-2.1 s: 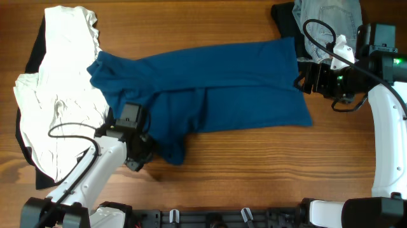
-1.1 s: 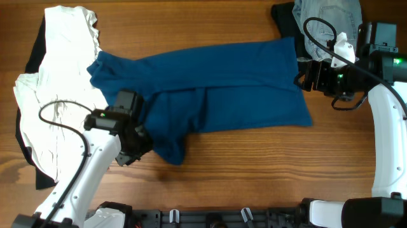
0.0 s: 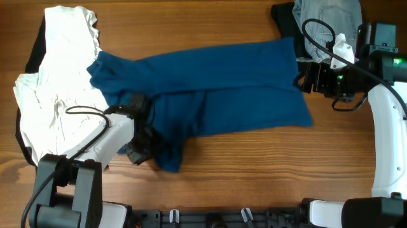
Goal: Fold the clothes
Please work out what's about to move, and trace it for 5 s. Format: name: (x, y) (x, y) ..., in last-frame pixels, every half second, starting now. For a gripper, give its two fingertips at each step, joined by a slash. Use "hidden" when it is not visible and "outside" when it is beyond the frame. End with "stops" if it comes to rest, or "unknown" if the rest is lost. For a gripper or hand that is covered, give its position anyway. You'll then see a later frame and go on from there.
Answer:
blue shirt: (201, 96) (200, 97) (200, 98) (200, 98) (200, 106) (201, 112) (205, 105) (205, 105) (206, 104) (209, 103) (217, 102)
robot's left gripper: (154, 155)/(154, 155) (136, 131)/(137, 130) (136, 128)/(138, 127) (134, 132)/(134, 131) (131, 138)/(131, 138) (134, 115)/(134, 115) (147, 81)/(147, 81) (131, 94)/(156, 79) (100, 102)/(126, 83) (99, 104)/(125, 85) (96, 111)/(123, 92)
robot's right gripper: (295, 83)/(321, 90) (290, 113)/(310, 122) (291, 121)/(305, 130) (294, 126)/(295, 126) (306, 135)/(307, 135) (324, 129)/(324, 130) (320, 110)/(320, 110) (304, 106)/(320, 116) (299, 110)/(318, 120) (298, 111)/(299, 112) (337, 92)/(338, 93)

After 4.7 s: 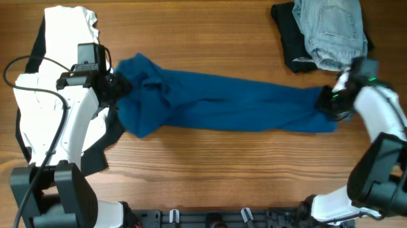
blue shirt: (215, 103) (218, 101) (198, 99) (198, 99) (198, 99) (198, 99) (195, 101) (192, 101) (191, 101) (192, 101) (176, 102)
robot's left gripper: (97, 107)/(123, 88) (96, 111)/(123, 93) (96, 111)/(123, 93) (103, 95)/(130, 81) (124, 99)/(150, 92) (130, 91)/(153, 86) (146, 92)/(147, 92) (131, 84)/(144, 81) (136, 89)/(143, 87) (144, 80)/(144, 80) (121, 79)/(122, 79)
robot's right gripper: (321, 106)/(322, 106) (300, 89)/(300, 89) (226, 83)/(234, 83) (223, 78)/(248, 77) (235, 76)/(262, 76) (236, 75)/(262, 75) (245, 78)/(256, 77) (247, 83)/(255, 83) (246, 83)/(256, 83) (246, 95)/(247, 95) (244, 94)/(244, 94)

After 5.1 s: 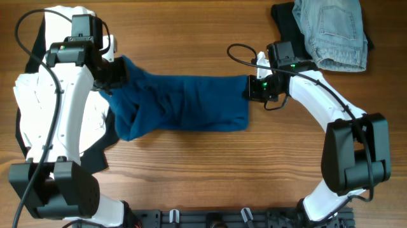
blue shirt: (173, 102) (187, 103) (205, 104) (214, 104) (214, 104) (214, 104) (214, 104) (216, 104) (226, 103) (230, 103) (230, 103)
robot's left gripper: (120, 81)/(120, 81) (143, 72)/(144, 72) (219, 79)/(219, 79) (242, 84)/(243, 84) (220, 69)/(250, 72) (83, 44)/(115, 26) (88, 50)/(118, 31) (89, 51)/(118, 33) (89, 52)/(118, 33) (85, 55)/(115, 35) (79, 55)/(111, 36)
robot's right gripper: (243, 94)/(243, 94) (240, 98)/(240, 98) (238, 96)/(238, 96) (266, 62)/(266, 62) (280, 57)/(284, 60) (230, 87)/(247, 89) (240, 101)/(244, 102) (238, 99)/(238, 99) (268, 92)/(268, 93) (259, 90)/(277, 93) (228, 103)/(244, 94)

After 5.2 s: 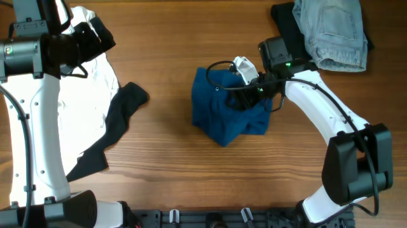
blue shirt: (230, 103) (236, 105) (241, 107) (244, 108) (236, 110) (224, 109) (238, 86) (280, 43) (321, 1) (326, 11) (331, 20)
robot's right gripper: (225, 103)/(239, 92) (238, 106)/(239, 106) (268, 110)/(269, 110) (260, 89)/(287, 91) (254, 96)/(279, 98) (241, 96)/(242, 96) (255, 49)/(255, 49) outside outside (350, 14)/(350, 16) (354, 27)/(372, 49)

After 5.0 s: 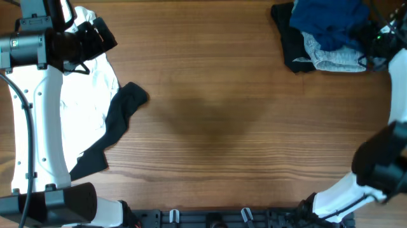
robot's left gripper: (81, 55)/(112, 37) (81, 54)/(112, 36) (83, 55)/(114, 37) (83, 55)/(114, 37) (83, 55)/(114, 37) (83, 55)/(114, 37) (83, 55)/(114, 37) (83, 55)/(114, 37) (83, 55)/(114, 37) (100, 28)/(137, 22) (100, 84)/(137, 85)
robot's right gripper: (354, 27)/(372, 49) outside (322, 18)/(347, 26) outside (352, 2)/outside (310, 70)/(353, 66) (291, 116)/(324, 113) (287, 120)/(320, 116) stops

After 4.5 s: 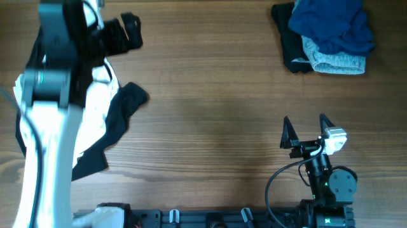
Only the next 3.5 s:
robot's left gripper: (100, 28)/(137, 22) (100, 84)/(137, 85) (94, 101)/(133, 105) (87, 107)/(128, 114) (88, 111)/(126, 114) (105, 120)/(137, 119) stops

